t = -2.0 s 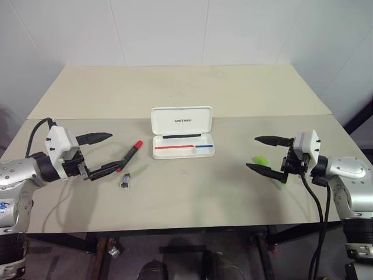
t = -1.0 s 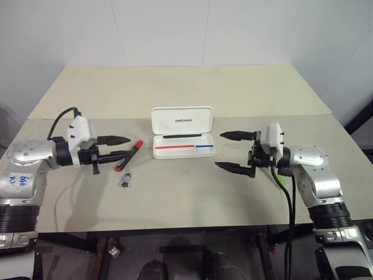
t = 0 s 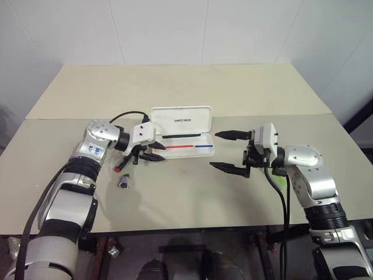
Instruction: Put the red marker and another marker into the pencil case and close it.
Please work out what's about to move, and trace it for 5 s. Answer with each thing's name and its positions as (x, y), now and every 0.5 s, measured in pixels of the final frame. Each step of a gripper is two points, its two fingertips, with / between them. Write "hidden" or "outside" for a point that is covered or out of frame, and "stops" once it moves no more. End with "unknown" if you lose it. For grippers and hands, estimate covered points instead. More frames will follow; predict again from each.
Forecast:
white pencil case: (182, 132) (182, 132) (184, 134) (193, 141) (200, 157) (200, 160) stops
left gripper: (166, 149)/(166, 159) (165, 152)/(164, 162) (167, 157)/(168, 161) (172, 164)/(173, 168) (178, 179)/(178, 184) (178, 183)/(178, 189) (180, 183)/(178, 193) (179, 160)/(181, 189) (111, 145)/(128, 163) (110, 150)/(127, 165) (108, 155)/(126, 167)
right gripper: (214, 134)/(209, 163) (217, 133)/(210, 161) (223, 134)/(216, 162) (231, 139)/(226, 167) (244, 149)/(238, 177) (246, 147)/(239, 176) (242, 144)/(235, 173) (239, 145)/(234, 173) (228, 133)/(227, 164) (224, 139)/(224, 170) (221, 143)/(220, 174)

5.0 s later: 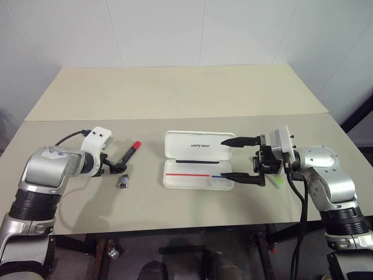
black marker with red cap: (129, 156) (129, 156) (124, 154) (137, 148) (161, 150) (189, 162) (195, 164) (195, 167) (194, 169) (194, 171) (193, 172)
left gripper: (108, 155)/(126, 167) (113, 155)/(131, 167) (118, 160)/(123, 163) (128, 156)/(132, 160) (148, 155)/(151, 163) (174, 160)/(176, 169) (181, 160)/(182, 168) (183, 163)/(184, 171) (186, 159)/(186, 172) (191, 152)/(189, 173) (184, 141)/(181, 169)
right gripper: (221, 143)/(220, 174) (219, 142)/(218, 174) (219, 143)/(217, 175) (220, 142)/(218, 172) (226, 143)/(223, 172) (236, 145)/(232, 173) (239, 144)/(234, 173) (239, 143)/(232, 172) (238, 142)/(231, 171) (237, 142)/(230, 170) (247, 146)/(238, 170)

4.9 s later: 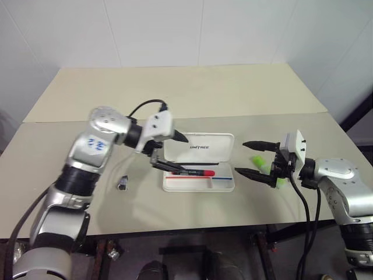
green highlighter: (270, 171) (270, 171) (270, 171) (270, 171) (268, 171) (251, 170) (226, 174) (200, 177) (188, 179) (185, 183) (182, 184)
left gripper: (189, 142)/(186, 170) (167, 138)/(163, 167) (145, 135)/(141, 165) (142, 142)/(139, 172) (141, 141)/(138, 172) (140, 146)/(137, 177) (139, 154)/(136, 185) (138, 162)/(134, 194) (135, 166)/(132, 197) stops
right gripper: (242, 144)/(234, 169) (264, 155)/(252, 175) (286, 166)/(270, 181) (280, 172)/(269, 182) (275, 171)/(267, 179) (259, 169)/(253, 177) (233, 170)/(229, 181) (208, 171)/(205, 184) (195, 171)/(194, 185) (194, 176)/(192, 188) (188, 165)/(189, 192)

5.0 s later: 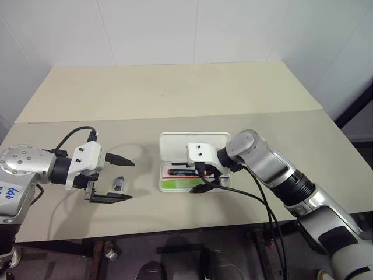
small dark eraser in purple sleeve: (119, 184) (119, 184) (118, 185) (118, 185) (118, 185) hidden (121, 184) (120, 184) (118, 181) (116, 159) (128, 146)
left gripper: (136, 165)/(133, 197) (128, 165)/(133, 193) (120, 171)/(134, 191) (109, 177)/(126, 190) (112, 171)/(136, 177) (113, 172)/(139, 176) (112, 176)/(136, 180) (114, 181)/(129, 184) (114, 181)/(123, 183) (113, 162)/(119, 164) (126, 148)/(131, 152)
right gripper: (188, 165)/(189, 192) (192, 166)/(198, 195) (202, 155)/(207, 184) (211, 145)/(215, 172) (208, 150)/(212, 178) (207, 153)/(211, 181) (207, 152)/(210, 181) (206, 151)/(209, 180) (205, 149)/(208, 179) (205, 147)/(208, 176) (209, 146)/(211, 174)

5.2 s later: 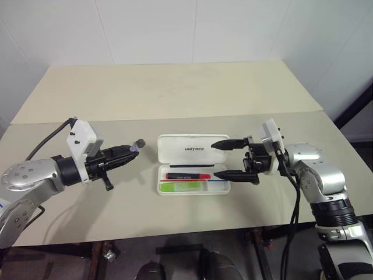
small dark eraser in purple sleeve: (137, 146) (157, 154) (179, 163) (199, 168) (213, 172) (219, 180) (221, 182) (220, 184) stops
left gripper: (135, 148)/(139, 153) (154, 152)/(157, 161) (175, 160)/(177, 167) (195, 164)/(195, 172) (210, 168)/(209, 176) (215, 175)/(215, 183) (218, 175)/(218, 185) (219, 165)/(218, 187) (212, 148)/(210, 176) (170, 135)/(170, 159) (134, 133)/(137, 145)
right gripper: (211, 146)/(213, 174) (232, 139)/(231, 166) (241, 139)/(238, 167) (240, 141)/(236, 169) (239, 143)/(235, 171) (237, 146)/(233, 173) (237, 145)/(233, 171) (237, 144)/(232, 171) (236, 142)/(232, 169) (236, 138)/(233, 165) (237, 130)/(234, 157)

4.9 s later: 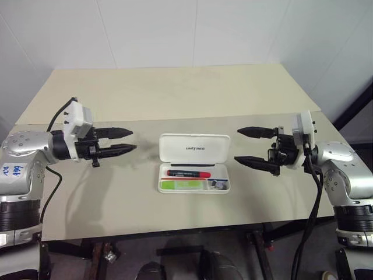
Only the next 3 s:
white pencil case: (194, 164) (194, 164) (194, 164) (195, 172) (195, 177) (193, 178) (191, 178)
left gripper: (133, 132)/(137, 146) (136, 136)/(137, 139) (156, 138)/(157, 140) (166, 157)/(166, 159) (171, 172)/(172, 175) (158, 159)/(160, 165) (146, 147)/(147, 155)
right gripper: (237, 131)/(234, 158) (234, 127)/(231, 153) (228, 127)/(224, 152) (228, 128)/(224, 153) (228, 129)/(224, 154) (230, 131)/(226, 157) (232, 133)/(228, 159)

